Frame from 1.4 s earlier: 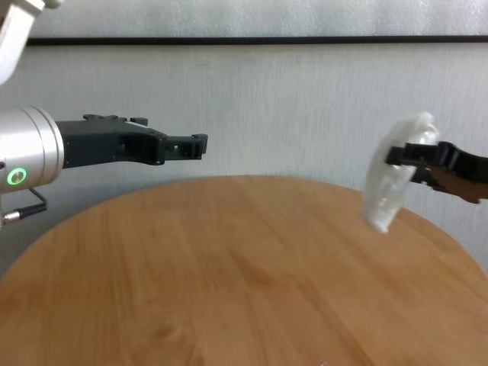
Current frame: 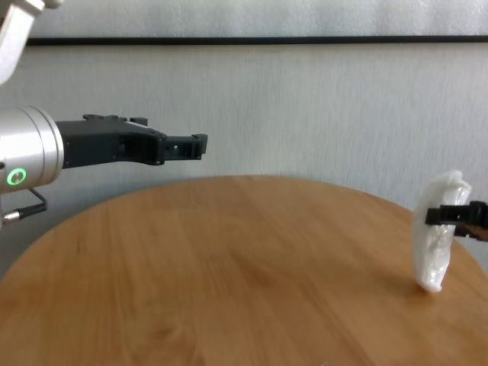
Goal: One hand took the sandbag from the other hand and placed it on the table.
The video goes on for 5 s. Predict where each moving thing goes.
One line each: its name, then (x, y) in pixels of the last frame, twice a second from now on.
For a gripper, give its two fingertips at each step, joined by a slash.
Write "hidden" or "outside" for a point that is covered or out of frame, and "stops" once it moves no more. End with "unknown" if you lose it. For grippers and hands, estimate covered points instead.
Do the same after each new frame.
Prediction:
white plastic-wrapped sandbag: (438, 230) (427, 232) (421, 233) (416, 234) (409, 235) stops
robot's right gripper: (422, 213)/(440, 223) (411, 220)/(429, 229) (407, 219)/(428, 229) (402, 215)/(433, 230) (400, 213)/(438, 232) (400, 213)/(438, 232) (391, 201)/(429, 219) (353, 172)/(391, 185) (299, 154)/(340, 159) (255, 147)/(298, 146) (243, 147)/(285, 144)

